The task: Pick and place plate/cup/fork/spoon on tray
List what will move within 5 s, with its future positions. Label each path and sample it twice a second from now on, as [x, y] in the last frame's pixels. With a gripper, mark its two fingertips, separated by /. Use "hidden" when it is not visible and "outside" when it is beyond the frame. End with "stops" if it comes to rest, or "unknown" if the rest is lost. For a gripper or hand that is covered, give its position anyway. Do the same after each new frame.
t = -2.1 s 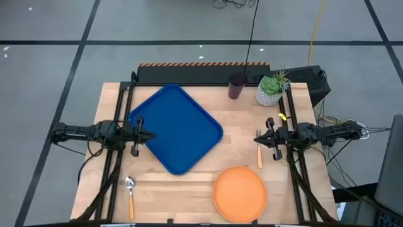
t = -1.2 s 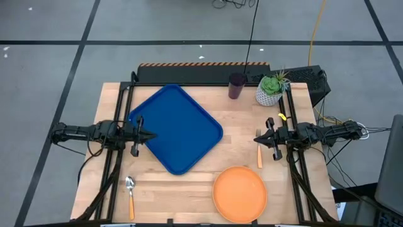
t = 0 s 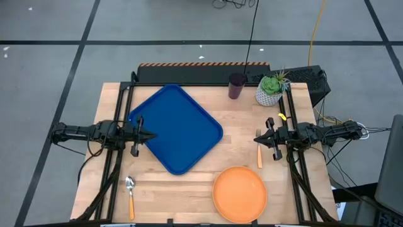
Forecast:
blue tray: [174, 129] [174, 129] [174, 129] [174, 129] [174, 129] [174, 129] [174, 129] [174, 129] [176, 128] [182, 132] [188, 137]
robot's left gripper: [157, 136]/[157, 136] [156, 134]/[156, 134] [141, 123]/[141, 124] [151, 106]/[153, 109] [160, 123]/[162, 130] [164, 128]/[165, 136] stops
robot's right gripper: [252, 142]/[252, 142] [254, 141]/[254, 141] [266, 132]/[266, 132] [259, 123]/[259, 116] [215, 132]/[216, 123] [217, 150]/[215, 142] [214, 147]/[212, 139] [213, 145]/[211, 139] [219, 140]/[219, 140] [227, 141]/[227, 141] [239, 142]/[238, 142]

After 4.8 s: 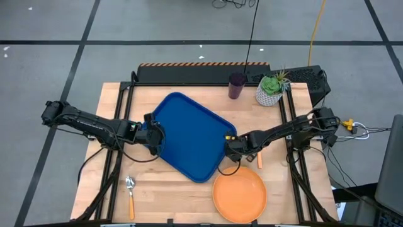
blue tray: [188, 137] [188, 137] [188, 137] [188, 137] [188, 137] [188, 138] [188, 140] [188, 142] [190, 143] [191, 144] [190, 147]
orange plate: [239, 195] [239, 195] [239, 195] [239, 195] [239, 195] [240, 195] [241, 195] [243, 196] [246, 196] stops
robot's left gripper: [165, 127]/[166, 135] [160, 120]/[163, 127] [149, 108]/[155, 113] [159, 119]/[163, 125] [152, 126]/[157, 131] [152, 126]/[156, 131] [144, 135]/[150, 139] [147, 151]/[152, 155] [148, 135]/[153, 140] [147, 135]/[152, 139] [143, 134]/[146, 136]
robot's right gripper: [235, 144]/[235, 144] [232, 139]/[232, 139] [232, 138]/[235, 132] [223, 138]/[225, 133] [227, 136]/[229, 131] [226, 135]/[228, 131] [227, 131]/[228, 127] stops

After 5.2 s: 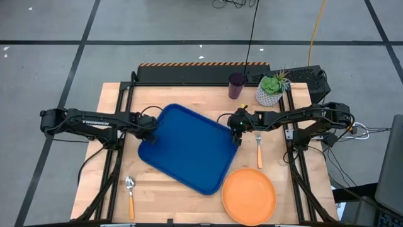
blue tray: [190, 149] [189, 143] [195, 135] [198, 140] [199, 144] [200, 147] [200, 149] stops
orange plate: [249, 197] [249, 197] [249, 197] [252, 199] [256, 201] [260, 201] [263, 202] stops
robot's left gripper: [146, 136]/[148, 137] [147, 133]/[148, 134] [153, 137]/[154, 137] [155, 145]/[157, 145] [157, 148]/[159, 148] [156, 151]/[158, 152] [154, 149]/[158, 150] [162, 142]/[167, 143] [192, 138]/[192, 145] [210, 158]/[206, 164] [222, 174]/[216, 176]
robot's right gripper: [226, 131]/[227, 126] [226, 132]/[227, 126] [230, 133]/[231, 127] [236, 133]/[236, 127] [242, 133]/[243, 127] [243, 131]/[243, 126] [243, 131]/[243, 126] [242, 132]/[243, 126] [238, 127]/[238, 121] [250, 119]/[249, 112] [250, 129]/[248, 122]

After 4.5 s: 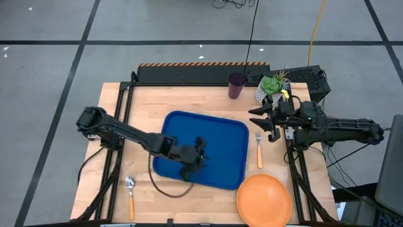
robot's left gripper: [210, 158]/[206, 164] [222, 174]/[216, 176] [231, 195]/[226, 196] [202, 168]/[197, 172] [158, 173]/[161, 179] [140, 200]/[146, 205] [137, 203]/[144, 205] [130, 204]/[137, 206] [128, 198]/[135, 199] [132, 198]/[136, 199] [134, 197]/[136, 197]
robot's right gripper: [250, 119]/[249, 112] [250, 129]/[248, 122] [248, 125]/[246, 120] [244, 131]/[242, 127] [246, 126]/[245, 121] [248, 134]/[245, 128] [251, 138]/[248, 132] [252, 137]/[249, 130] stops

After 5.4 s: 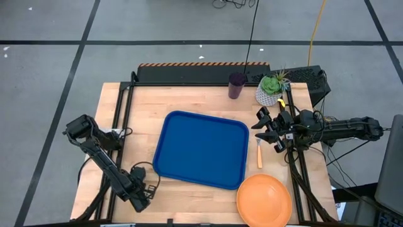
spoon with orange handle: [134, 189] [147, 169] [165, 148] [175, 138] [176, 137] [175, 137] [176, 137] [176, 137] [178, 136] [179, 137] [188, 137]
robot's left gripper: [138, 189]/[140, 189] [149, 174]/[151, 175] [167, 147]/[168, 148] [177, 135]/[178, 136] [173, 139]/[173, 139] [172, 141]/[172, 141] [175, 135]/[178, 137] [172, 134]/[177, 137] [176, 134]/[179, 136] [176, 136]/[178, 136] [190, 131]/[191, 132]

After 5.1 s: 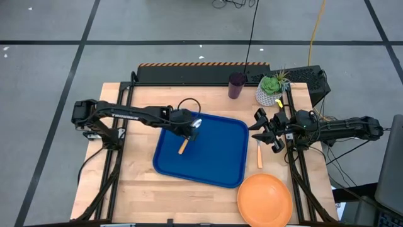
spoon with orange handle: [190, 137] [207, 139] [207, 155] [205, 160] stops
robot's left gripper: [192, 133]/[193, 133] [209, 136]/[209, 137] [209, 152]/[210, 153] [208, 157]/[208, 158] [206, 159]/[207, 160] stops
robot's right gripper: [252, 136]/[248, 129] [240, 139]/[239, 132] [236, 147]/[234, 139] [230, 148]/[229, 141] [218, 151]/[217, 144] [217, 148]/[217, 147] [217, 150]/[216, 143] [216, 144]/[216, 144] [215, 143]/[215, 143] [215, 144]/[215, 142] [217, 150]/[216, 144]

